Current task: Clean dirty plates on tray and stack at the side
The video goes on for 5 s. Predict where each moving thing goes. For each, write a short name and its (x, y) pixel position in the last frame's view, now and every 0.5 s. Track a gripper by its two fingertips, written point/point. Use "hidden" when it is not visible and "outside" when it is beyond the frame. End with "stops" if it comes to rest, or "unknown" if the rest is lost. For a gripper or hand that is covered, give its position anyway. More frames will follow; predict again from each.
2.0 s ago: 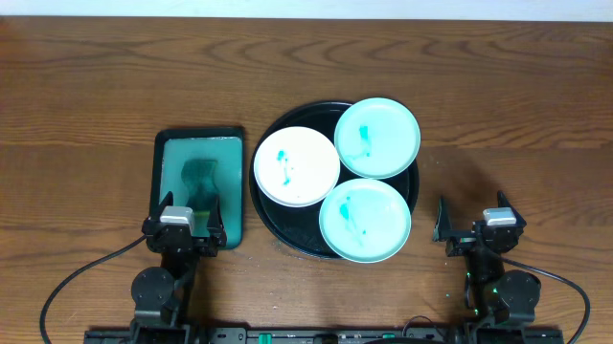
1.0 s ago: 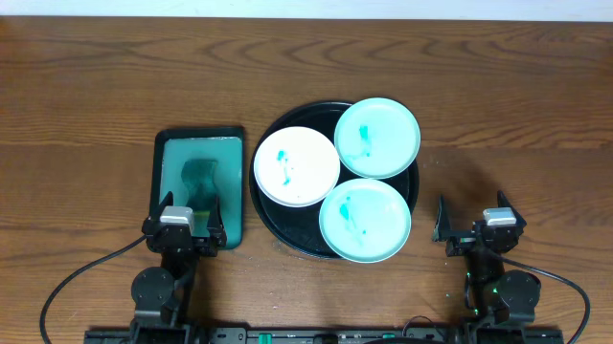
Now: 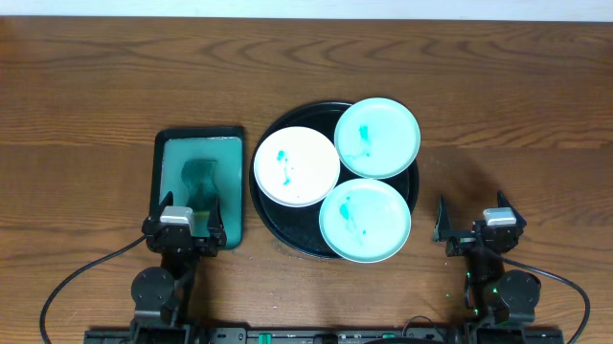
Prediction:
robot's left gripper: (174, 195)/(215, 197) (173, 195)/(215, 197) (182, 196)/(221, 198) (185, 186)/(224, 182) (186, 186)/(227, 176) stops
robot's right gripper: (442, 197)/(495, 193) (442, 197)/(495, 193) (442, 197)/(495, 193) (442, 197)/(495, 193) (442, 197)/(496, 193) (442, 196)/(496, 193) (428, 198)/(483, 180) (425, 184)/(477, 156) (414, 142)/(454, 143) (407, 174)/(453, 179) (362, 161)/(406, 156)

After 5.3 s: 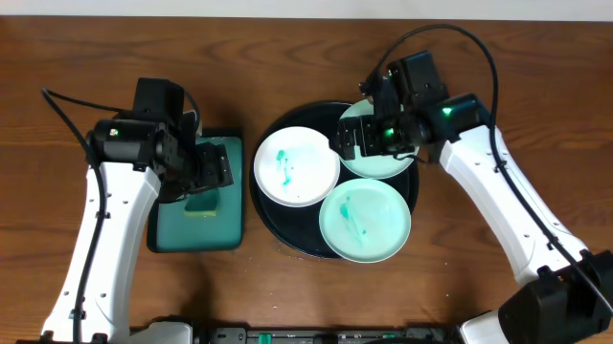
robot's left gripper: (189, 187)/(229, 175) (189, 187)/(229, 175) (189, 187)/(229, 176) (189, 187)/(229, 176) (189, 187)/(229, 176) (190, 187)/(228, 176) (179, 176)/(208, 168) (182, 185)/(203, 179) (191, 192)/(206, 187) (197, 188)/(204, 186) (197, 177)/(199, 177)
robot's right gripper: (331, 143)/(371, 140) (325, 150)/(355, 158) (317, 156)/(340, 165) (318, 161)/(341, 169) (327, 165)/(336, 168) (333, 167)/(333, 167) stops

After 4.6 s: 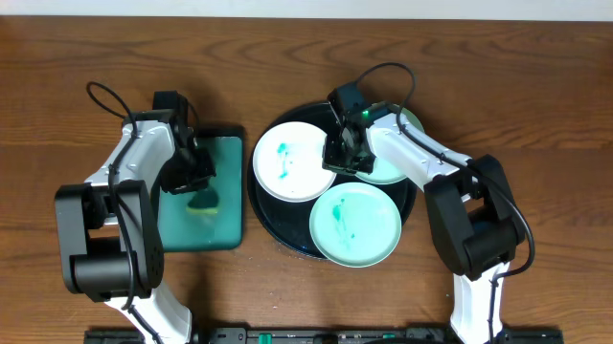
white plate: (295, 161) (295, 162) (295, 162) (295, 162) (295, 162) (295, 162) (295, 163) (296, 163) (293, 163) (288, 166) (283, 169)
mint green plate: (382, 143) (382, 143) (382, 143) (382, 143) (382, 143) (382, 143) (382, 143) (383, 144) (382, 146) (376, 147) (370, 148)
green and yellow sponge: (202, 186) (196, 169) (172, 123) (170, 128) (187, 173) (205, 189) (240, 173) (277, 172) (280, 170) stops
round black tray: (331, 180) (331, 180) (331, 180) (331, 180) (331, 180) (331, 180) (331, 180) (331, 180) (329, 181) (324, 183) (320, 184)
robot's left gripper: (200, 187)/(202, 186) (192, 165)/(194, 164) (163, 126)/(166, 126) (160, 125)/(163, 125) (181, 167)/(184, 167) (198, 196)/(201, 195) (248, 168)/(250, 168) (275, 170)/(277, 170) (294, 166)/(296, 165) (307, 163)/(309, 163) (277, 163)/(280, 163)
robot's right gripper: (334, 170)/(334, 170) (334, 171)/(334, 171) (334, 170)/(334, 170) (334, 170)/(334, 170) (334, 170)/(334, 170) (334, 170)/(334, 170) (334, 171)/(334, 171) (334, 173)/(334, 173) (333, 174)/(333, 174) (333, 175)/(333, 175) (322, 179)/(322, 179)

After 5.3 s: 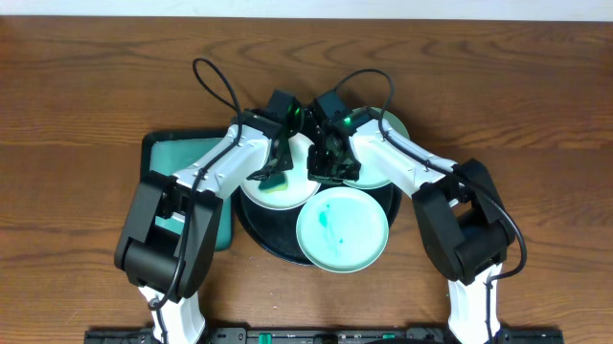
green and yellow sponge: (276, 166) (290, 170) (303, 173) (278, 171) (254, 169) (276, 176) (282, 170) (238, 176) (196, 188) stops
robot's left gripper: (261, 168)/(263, 168) (261, 181)/(263, 180) (309, 171)/(310, 171) (292, 173)/(294, 173) (241, 172)/(243, 171) (284, 177)/(286, 176) (280, 169)/(282, 168) (205, 173)/(208, 172) (190, 188)/(192, 188) (178, 186)/(207, 175) (156, 188)/(196, 172)

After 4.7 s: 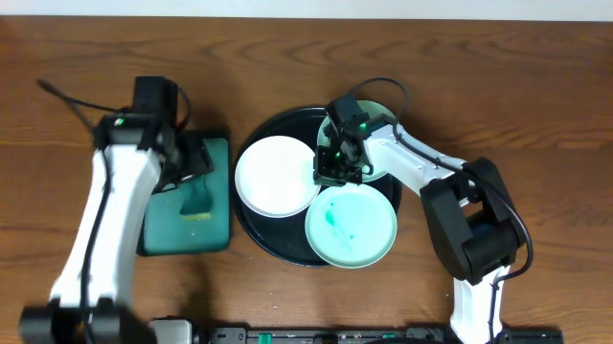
white plate: (277, 176) (281, 175) (285, 168) (293, 175) (309, 204) (312, 213) (295, 178) (305, 151) (315, 136) (311, 129) (307, 127)
robot's left gripper: (166, 180)/(202, 166) (156, 190)/(196, 174) stops
robot's right gripper: (316, 183)/(316, 183) (319, 186)/(319, 186) (322, 177)/(322, 177) (343, 168)/(343, 168) (391, 219)/(391, 219) (350, 205)/(350, 205) (340, 165)/(340, 165) (344, 136)/(344, 136) (353, 119)/(353, 119) (334, 109)/(334, 109) (322, 110)/(322, 110)

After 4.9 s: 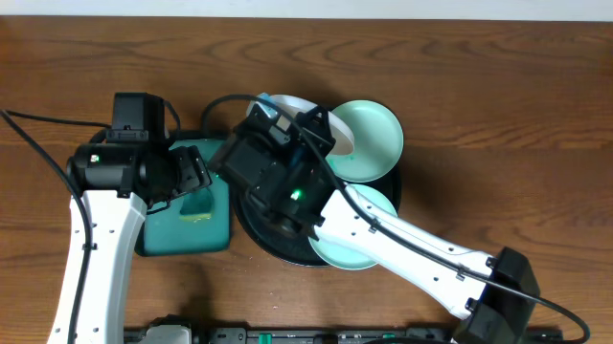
white plate: (307, 126) (306, 129) (305, 132) (316, 144) (340, 132) (397, 101) (452, 118) (496, 131) stops
robot's right gripper: (323, 109)/(323, 109) (324, 107)/(324, 107) (321, 115)/(321, 115) (340, 123)/(340, 123) (363, 124)/(363, 124) (486, 102)/(486, 102) (544, 147)/(544, 147) (525, 135)/(536, 153) (456, 97)/(477, 106) (392, 115)/(411, 116) (386, 128)/(405, 130)

